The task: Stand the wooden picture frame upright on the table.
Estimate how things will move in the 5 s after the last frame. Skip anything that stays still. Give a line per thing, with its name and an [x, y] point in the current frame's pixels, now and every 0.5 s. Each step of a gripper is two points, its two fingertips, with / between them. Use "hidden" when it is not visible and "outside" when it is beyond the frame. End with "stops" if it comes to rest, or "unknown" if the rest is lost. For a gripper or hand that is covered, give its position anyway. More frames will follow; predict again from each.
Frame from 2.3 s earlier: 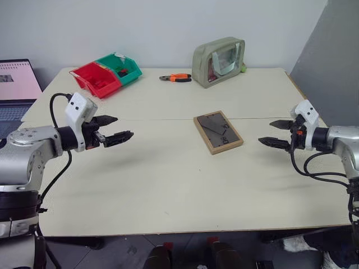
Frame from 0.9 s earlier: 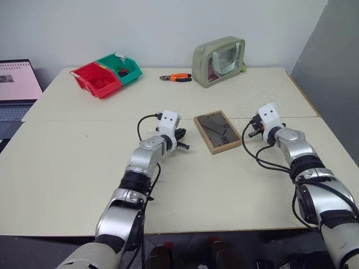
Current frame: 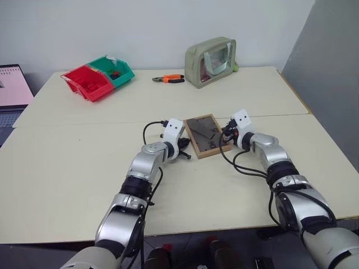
wooden picture frame: [207, 136] [188, 148] [168, 161] [162, 166] [162, 168] [163, 169] [166, 169] [165, 167] [163, 166] [169, 151] [172, 127]
left gripper: [190, 140]/[181, 133] [171, 151]/[164, 146] [152, 162]/[145, 159] [144, 167]/[139, 166] [142, 172]/[137, 172] [139, 177]/[136, 179] [145, 177]/[141, 179] [156, 177]/[152, 179] [163, 178]/[158, 181] [170, 166]/[166, 169] [176, 146]/[172, 150]
right gripper: [223, 131]/[230, 125] [204, 147]/[209, 141] [184, 164]/[187, 159] [181, 169]/[183, 165] [192, 165]/[194, 162] [203, 161]/[205, 159] [195, 166]/[197, 164] [185, 170]/[186, 169] [182, 171]/[184, 169] [198, 153]/[199, 150] [197, 117]/[203, 109]

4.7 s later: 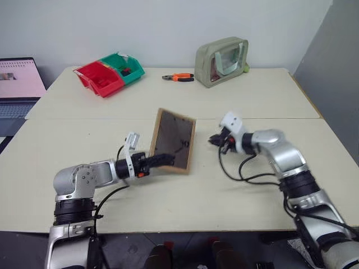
wooden picture frame: [173, 141] [172, 118] [173, 120] [176, 123] [171, 133] [176, 145] [181, 152] [181, 155] [188, 122] [178, 126] [168, 130]
left gripper: [175, 157]/[171, 161] [177, 139]/[173, 143] [177, 141]/[173, 144] [178, 144]/[175, 148] [173, 152]/[170, 156] [177, 162]/[173, 165] [181, 169]/[177, 173] [181, 161]/[175, 169] [141, 131]/[137, 136] [143, 144]/[131, 141] [145, 156]/[126, 146]
right gripper: [208, 141]/[210, 138] [189, 101]/[199, 89] [189, 116]/[198, 102] [196, 129]/[202, 114] [220, 136]/[229, 113] [207, 147]/[210, 124] [201, 146]/[193, 128] [197, 142]/[195, 134] [199, 128]/[200, 120] [184, 144]/[188, 135] [170, 159]/[177, 149]

